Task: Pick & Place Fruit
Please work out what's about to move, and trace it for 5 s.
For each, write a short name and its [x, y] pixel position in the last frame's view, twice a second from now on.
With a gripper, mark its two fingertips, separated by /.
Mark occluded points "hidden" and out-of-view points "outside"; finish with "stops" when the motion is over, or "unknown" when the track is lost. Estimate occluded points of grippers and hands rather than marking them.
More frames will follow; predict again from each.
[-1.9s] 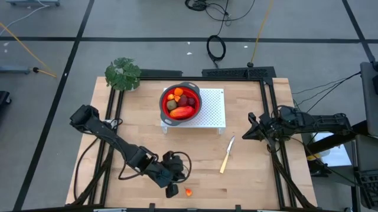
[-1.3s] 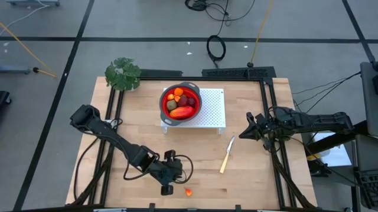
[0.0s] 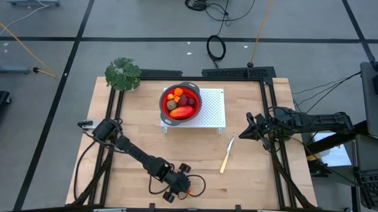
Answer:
small orange-red fruit: [188, 192] [190, 190] [196, 183] [202, 169] [201, 147] [200, 125] [205, 133] [209, 145] [208, 131] [201, 110] hidden
robot's left gripper: [188, 186]/[185, 191] [187, 189]/[187, 189] [190, 183]/[190, 183] [206, 173]/[206, 173] [210, 150]/[210, 150] [201, 129]/[201, 129] [206, 137]/[206, 137] [208, 148]/[208, 148] [208, 134]/[208, 134] [200, 115]/[200, 115] [180, 101]/[180, 101]

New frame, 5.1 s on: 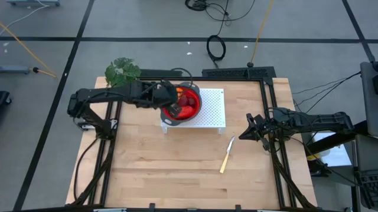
robot's left gripper: [174, 99]/[174, 99] [168, 104]/[168, 104] [173, 107]/[173, 107] [174, 110]/[174, 110] [172, 108]/[175, 110] [167, 99]/[168, 101] [170, 108]/[171, 109] [158, 110]/[158, 110] [144, 116]/[144, 116] [144, 122]/[144, 122] [148, 125]/[148, 125]
robot's right gripper: [239, 138]/[239, 138] [239, 138]/[239, 138] [239, 138]/[239, 138] [239, 138]/[239, 138] [239, 138]/[239, 138] [239, 138]/[239, 138] [239, 138]/[239, 138] [239, 138]/[239, 138] [239, 138]/[239, 138] [243, 136]/[243, 136] [236, 118]/[236, 118]

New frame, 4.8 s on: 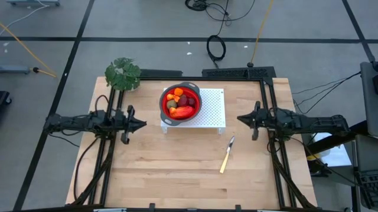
robot's right gripper: [237, 119]/[237, 118] [238, 120]/[238, 120] [241, 116]/[241, 116] [241, 113]/[241, 113] [230, 126]/[230, 126] [234, 139]/[234, 139] [240, 143]/[240, 143] [238, 143]/[238, 143] [237, 144]/[240, 141] [233, 145]/[236, 143] [230, 159]/[236, 157]

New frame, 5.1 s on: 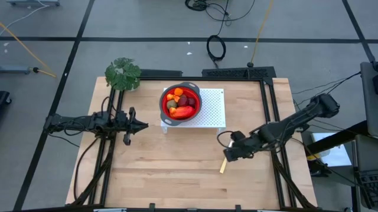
knife with yellow handle: [227, 155] [227, 155] [227, 155] [227, 155] [227, 155] [227, 155] [227, 155] [234, 152] [239, 147] [232, 132] [225, 118]
robot's right gripper: [229, 159]/[235, 157] [225, 159]/[232, 158] [221, 159]/[228, 159] [222, 162]/[229, 163] [221, 161]/[228, 163] [222, 162]/[228, 164] [225, 163]/[227, 163] [232, 161]/[234, 162] [238, 156]/[240, 156] [237, 142]/[239, 142] [229, 124]/[231, 124]

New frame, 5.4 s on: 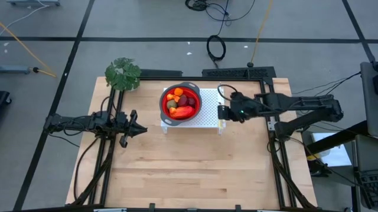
knife with yellow handle: [220, 106] [214, 104] [210, 107] stops
robot's right gripper: [220, 115]/[222, 115] [213, 113]/[215, 113] [210, 115]/[212, 115] [212, 116]/[214, 116] [212, 116]/[213, 116] [211, 115]/[213, 116] [212, 116]/[213, 116] [212, 116]/[213, 116] [212, 116]/[214, 116] [210, 115]/[215, 116] [212, 111]/[217, 111]

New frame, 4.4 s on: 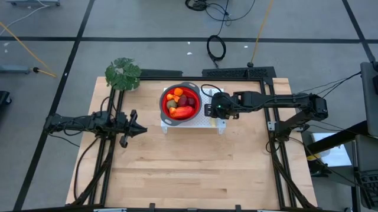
robot's right gripper: [210, 115]/[214, 116] [211, 112]/[216, 113] [215, 111]/[219, 109] [227, 108]/[227, 108] [235, 115]/[235, 115] [242, 123]/[242, 123] [245, 124]/[245, 123] [238, 127]/[238, 127] stops

